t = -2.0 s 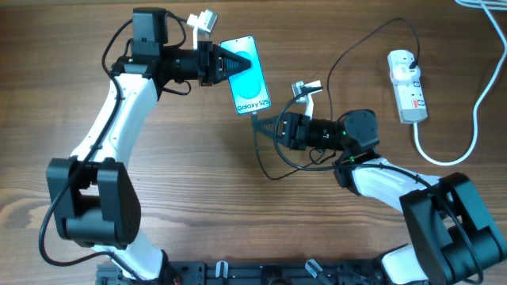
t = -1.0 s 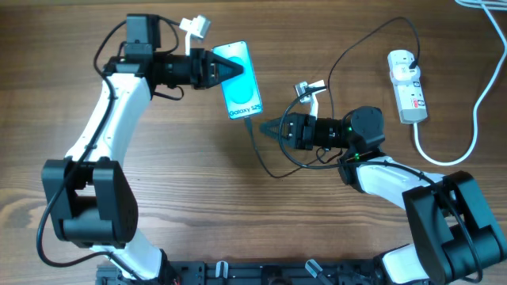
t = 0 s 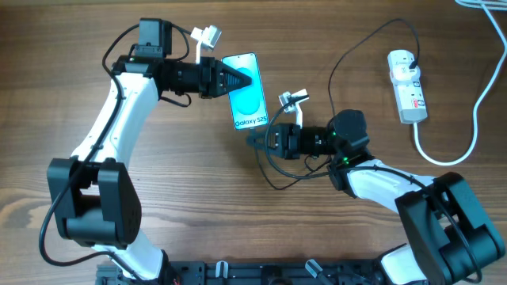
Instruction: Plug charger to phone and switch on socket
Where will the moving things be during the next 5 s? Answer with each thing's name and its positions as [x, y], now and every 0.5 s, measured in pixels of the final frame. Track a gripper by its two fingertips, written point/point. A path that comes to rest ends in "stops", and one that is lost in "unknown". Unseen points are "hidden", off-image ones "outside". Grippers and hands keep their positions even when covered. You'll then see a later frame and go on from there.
turquoise Galaxy phone: [245, 91] [245, 101] [245, 104] [234, 107] [241, 111] [261, 117] [273, 119] [275, 123] stops
black charger cable: [330, 111] [330, 115] [330, 116] [327, 116] [331, 118] [340, 120] [346, 121] stops
robot's left gripper: [251, 84]/[251, 84] [252, 92]/[252, 92] [252, 96]/[252, 95] [237, 89]/[238, 89] [265, 104]/[265, 104] [269, 110]/[270, 110] [276, 113]/[277, 113] [275, 116]/[281, 113] [272, 118]/[278, 114] [264, 114]/[270, 110] [241, 121]/[243, 119]
robot's right gripper: [248, 140]/[248, 139] [246, 148]/[246, 148] [246, 152]/[246, 152] [251, 130]/[251, 128] [288, 109]/[290, 104] [315, 137]/[334, 138] [337, 162]/[364, 166] [337, 168]/[364, 174] [337, 170]/[364, 176] [336, 167]/[368, 175] [372, 157]/[374, 159]

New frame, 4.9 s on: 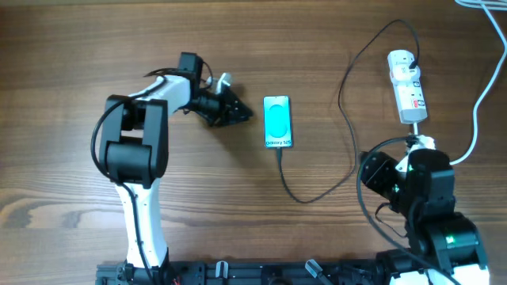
robot's left gripper: [249, 118]/[251, 115] [210, 117]/[210, 117] [147, 151]/[172, 149] [99, 196]/[152, 186] [92, 208]/[146, 197] [83, 226]/[137, 217] stops
robot's right gripper: [365, 155]/[373, 161] [387, 151]/[387, 151] [437, 129]/[437, 129] [438, 94]/[438, 94] [435, 89]/[435, 89] [425, 84]/[425, 85] [421, 81]/[421, 81] stops

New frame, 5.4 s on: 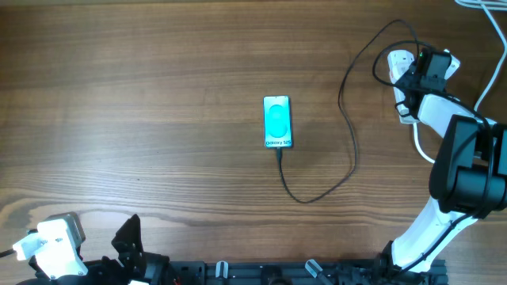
robot's left gripper: [83, 226]/[137, 217] [83, 226]/[137, 217] [68, 270]/[121, 267] [53, 221]/[104, 220] [126, 143]/[165, 138] [152, 130]/[188, 125] [152, 131]/[190, 132] [151, 151]/[188, 149] [157, 183]/[192, 176] stops
robot's right gripper: [417, 82]/[417, 82] [406, 87]/[406, 87] [413, 94]/[413, 94] [398, 94]/[398, 94] [373, 112]/[373, 112] [362, 112]/[362, 112] [367, 120]/[368, 120] [365, 115]/[372, 117] [354, 117]/[396, 131] [397, 129]/[438, 135] [377, 138]/[414, 141]

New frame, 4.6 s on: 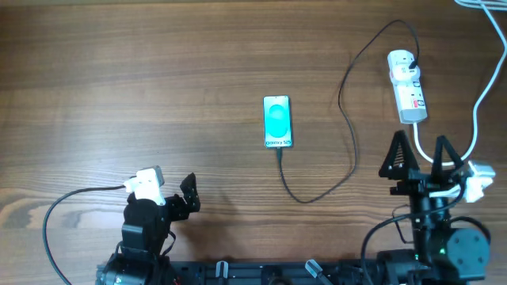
robot's left gripper: [157, 183]/[193, 177] [157, 183]/[193, 177] [157, 183]/[193, 177] [156, 182]/[191, 175] [133, 156]/[173, 151] [143, 150]/[185, 154] stops
robot's right gripper: [398, 131]/[438, 136] [377, 139]/[412, 143] [371, 142]/[410, 146] [371, 143]/[410, 146] [371, 142]/[410, 146] [371, 142]/[410, 146] [371, 142]/[410, 146] [365, 146]/[409, 143] stops

